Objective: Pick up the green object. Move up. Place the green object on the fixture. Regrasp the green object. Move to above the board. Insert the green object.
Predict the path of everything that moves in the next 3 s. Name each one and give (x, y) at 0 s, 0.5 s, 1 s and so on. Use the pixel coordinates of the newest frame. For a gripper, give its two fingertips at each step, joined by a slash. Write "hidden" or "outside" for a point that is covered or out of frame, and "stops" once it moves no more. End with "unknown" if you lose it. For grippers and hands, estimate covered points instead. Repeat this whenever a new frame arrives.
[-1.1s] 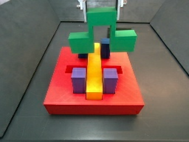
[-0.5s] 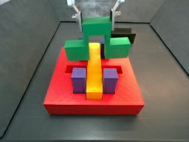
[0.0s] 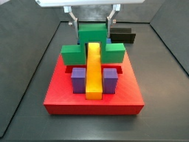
green bridge-shaped block: (93, 47) (93, 50) (93, 51) (92, 52) (94, 54) (94, 56) (94, 59)
gripper: (100, 35)/(85, 36) (100, 40)/(84, 40) (100, 41)/(84, 42) (99, 42)/(84, 42) (100, 43)/(85, 43) (102, 45)/(87, 45) (101, 50)/(86, 49)

